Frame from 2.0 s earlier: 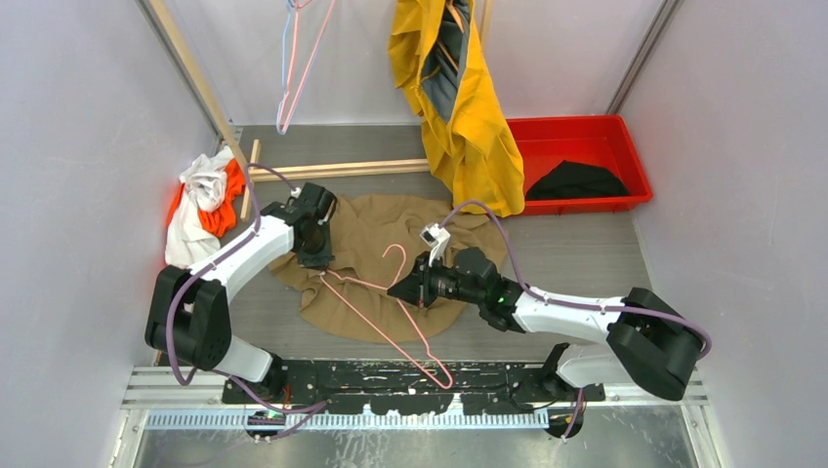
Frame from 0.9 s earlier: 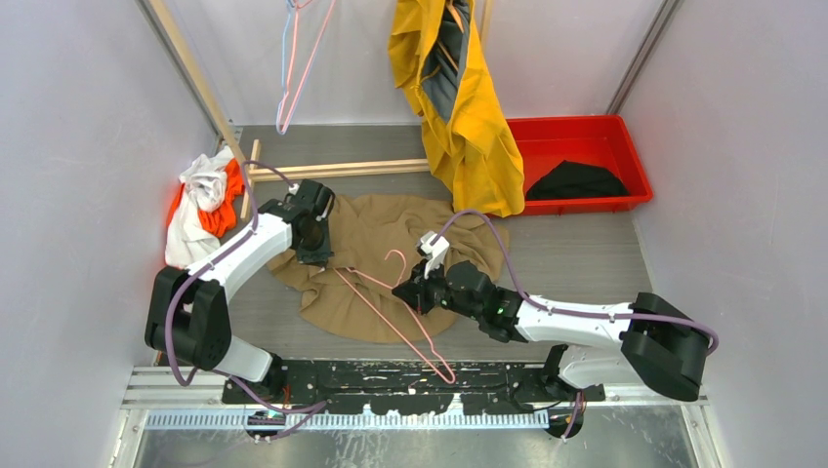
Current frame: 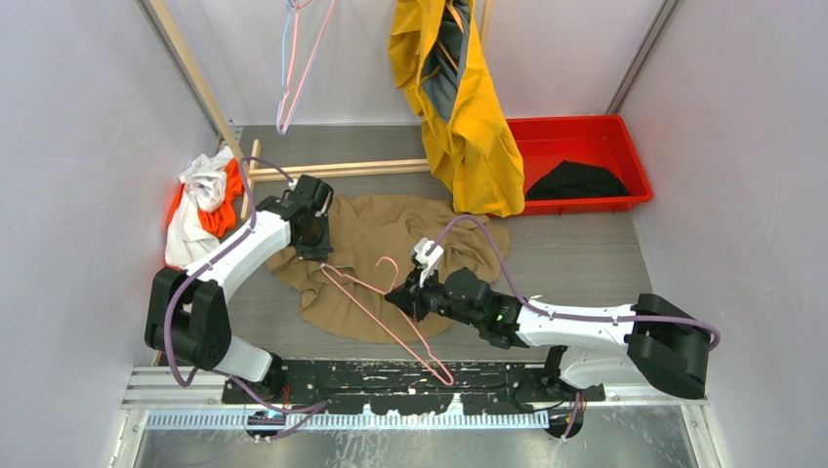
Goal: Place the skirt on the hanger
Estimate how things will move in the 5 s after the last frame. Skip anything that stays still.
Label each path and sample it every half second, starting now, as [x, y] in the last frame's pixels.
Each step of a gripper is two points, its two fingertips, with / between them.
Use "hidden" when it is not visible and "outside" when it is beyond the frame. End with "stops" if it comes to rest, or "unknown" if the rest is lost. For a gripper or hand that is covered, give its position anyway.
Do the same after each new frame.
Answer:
brown skirt: [386, 262] [386, 262] [386, 262] [386, 262] [386, 262] [387, 259] [388, 255] [385, 251] [381, 247] stops
pink wire hanger: [389, 314] [389, 316] [388, 318] [384, 314] [380, 308] [376, 305] [372, 302] [358, 287] [342, 272] [334, 255] [343, 242]
robot's left gripper: [323, 260]/[324, 259] [322, 259]/[323, 259] [323, 260]/[324, 259] [323, 259]/[324, 259] [325, 259]/[326, 258] [326, 258]/[327, 258] [326, 257]/[327, 257] [319, 243]/[321, 242] [305, 231]/[306, 231] [296, 222]/[298, 222] [287, 217]/[289, 216]
robot's right gripper: [387, 294]/[387, 294] [385, 297]/[386, 297] [384, 300]/[385, 300] [381, 297]/[382, 296] [377, 289]/[377, 288] [367, 280]/[367, 279] [361, 275]/[362, 275] [350, 265]/[350, 264] [334, 255]/[335, 254] [327, 241]/[327, 240] [330, 228]/[331, 227]

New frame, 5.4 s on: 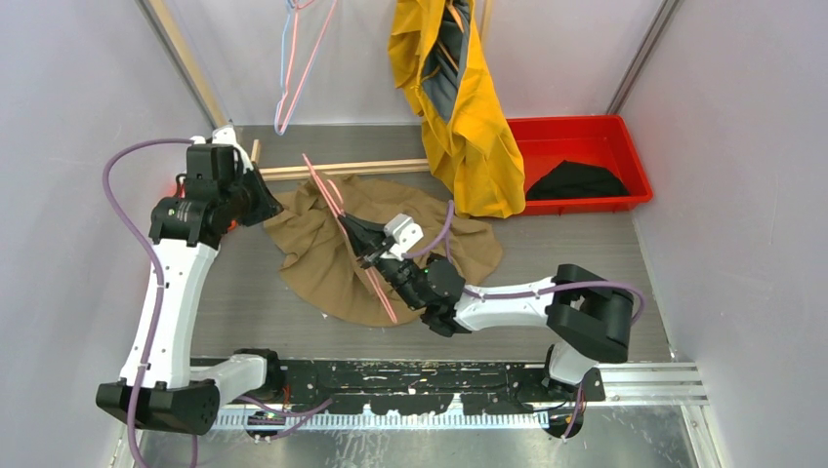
brown skirt: [374, 247] [374, 247] [374, 247] [374, 247] [374, 247] [374, 247] [357, 249] [339, 255] stops
pink wire hanger: [349, 233] [350, 232] [351, 231] [353, 232] [352, 232] [351, 230] [340, 226] [351, 231] [356, 240] [355, 247] [371, 240]
robot's left gripper: [280, 207]/[281, 207] [289, 203]/[290, 202] [285, 190]/[286, 187] [288, 164]/[288, 162] [310, 158]/[310, 156] [329, 152]/[329, 150] [312, 147]/[312, 145] [306, 151]/[307, 150] [305, 186]/[306, 185] [289, 203]/[291, 200] [273, 212]/[278, 206]
robot's right gripper: [339, 215]/[340, 214] [339, 215]/[340, 215] [341, 213]/[342, 212] [343, 214]/[344, 214] [343, 213]/[344, 213] [344, 210]/[344, 209] [338, 203]/[339, 203] [349, 209]/[349, 209] [352, 227]/[352, 226] [348, 230]/[348, 230] [370, 207]/[371, 207]

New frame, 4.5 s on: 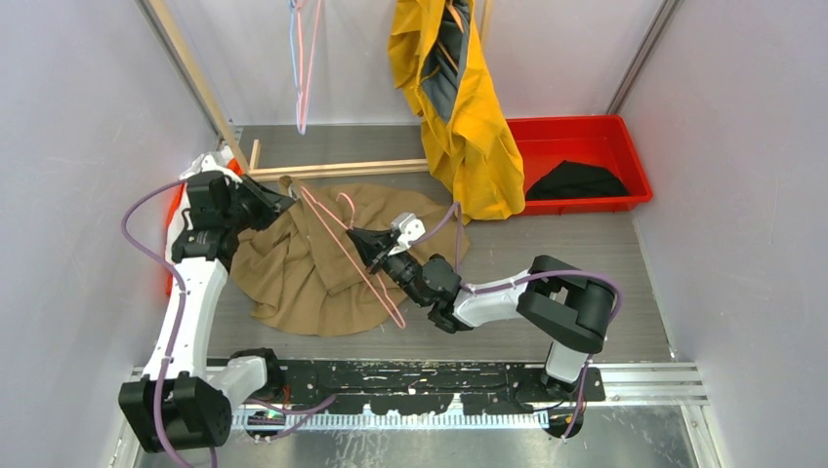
brown skirt: [335, 256] [335, 256] [335, 256] [337, 257] [339, 259] [336, 269] [332, 276] [333, 277] [336, 277] [341, 278] [345, 279]
pink wire hanger: [354, 247] [370, 241] [385, 234] [384, 255] [383, 276] [386, 282] [386, 284] [386, 276] [391, 268] [399, 267] [408, 267]
robot's left gripper: [290, 202]/[292, 199] [273, 213]/[278, 206] [288, 211]/[292, 205] [297, 221]/[297, 220] [310, 233]/[311, 232] [307, 261]/[308, 261] [318, 277]/[319, 277] [322, 282]/[323, 282] [324, 278]/[325, 278] [355, 283]/[356, 283] [326, 294]/[327, 294]
robot's right gripper: [348, 230]/[349, 229] [369, 208]/[369, 208] [382, 208]/[383, 208] [379, 219]/[379, 218] [368, 250]/[368, 250] [382, 257]/[382, 256] [373, 260]/[373, 260] [381, 246]/[381, 246] [376, 239]/[377, 238] [397, 227]/[398, 227] [410, 231]/[410, 231]

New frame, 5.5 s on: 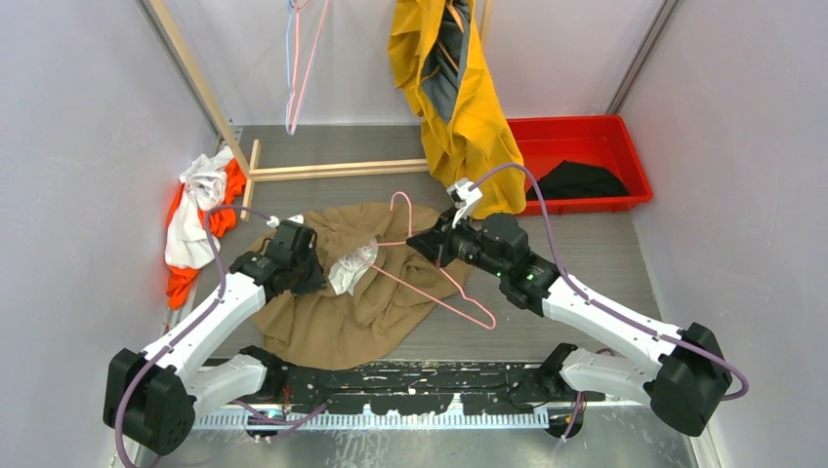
pink wire hanger: [417, 266] [416, 270] [416, 273] [415, 276] [413, 277] [409, 270] [406, 266] [403, 264] [396, 262] [389, 260] [396, 251]
robot's left gripper: [322, 284]/[323, 284] [321, 285]/[323, 284] [322, 285]/[323, 284] [322, 284]/[323, 283] [322, 284]/[323, 283] [321, 283]/[322, 283] [319, 282]/[320, 282] [312, 278]/[313, 278] [306, 269]/[308, 269] [301, 261]/[302, 260] [326, 234]/[327, 233]
robot's right gripper: [409, 240]/[409, 239] [405, 246]/[406, 246] [408, 247]/[408, 246] [405, 251]/[406, 251] [404, 252]/[404, 252] [399, 246]/[400, 246] [402, 235]/[403, 235] [399, 235]/[399, 235] [388, 239]/[388, 239] [385, 234]/[385, 234] [386, 228]/[386, 228]

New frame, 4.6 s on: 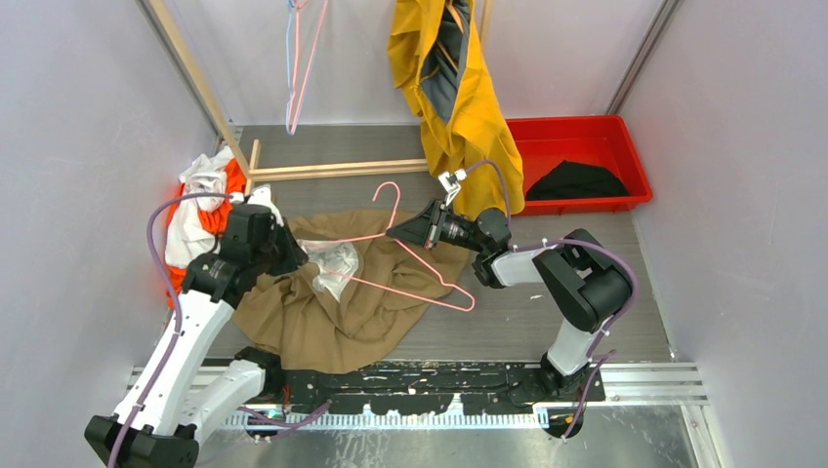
brown skirt: [343, 287] [342, 286] [354, 273] [349, 266] [348, 278] stops
pink wire hanger: [388, 259] [398, 248] [418, 236] [429, 233] [436, 235] [433, 235] [426, 234] [420, 234] [415, 233] [412, 233] [403, 235]
robot's left gripper: [305, 256]/[306, 256] [328, 226]/[329, 226] [326, 203]/[327, 203] [313, 185]/[315, 185] [311, 167]/[313, 167] [307, 187]/[310, 187] [291, 226]/[292, 225] [296, 209]/[298, 208] [302, 212]/[303, 210] [307, 193]/[308, 192] [312, 190]/[312, 189]
robot's right gripper: [386, 233]/[386, 233] [387, 225]/[387, 224] [425, 203]/[425, 203] [440, 202]/[440, 202] [449, 204]/[449, 204] [445, 202]/[445, 202] [436, 202]/[436, 202] [425, 203]/[425, 203] [421, 201]/[421, 201] [418, 202]/[418, 202] [411, 204]/[411, 204]

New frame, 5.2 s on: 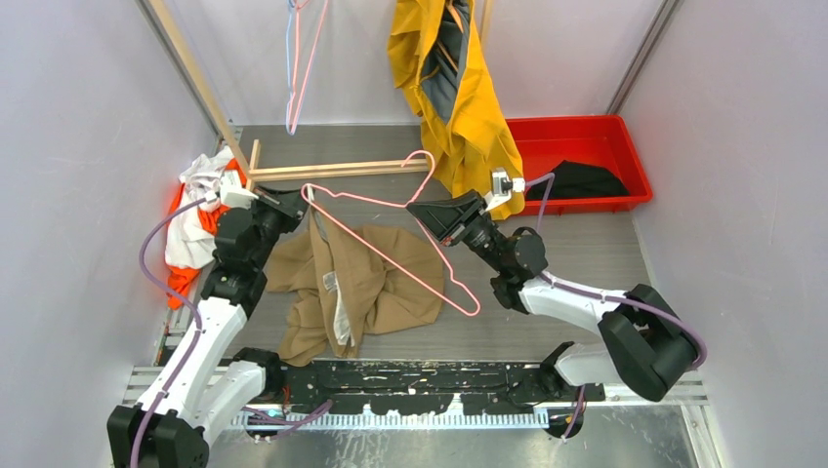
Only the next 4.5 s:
pink wire hanger: [399, 235] [374, 237] [343, 235] [332, 222] [331, 234] [328, 268] [318, 270] [307, 264] [308, 254] [306, 251]
robot's left gripper: [311, 189]/[312, 188] [304, 187]/[304, 186] [299, 182]/[299, 182] [294, 182]/[295, 181] [284, 195]/[287, 192] [290, 234]/[296, 231] [300, 251]/[326, 236] [320, 238]/[321, 237] stops
robot's right gripper: [407, 204]/[407, 204] [390, 213]/[390, 213] [371, 236]/[371, 236] [358, 223]/[358, 222] [360, 234]/[360, 233] [347, 257]/[347, 257] [330, 257]/[330, 257] [323, 258]/[323, 258] [320, 257]/[320, 257] [335, 267]/[344, 262]

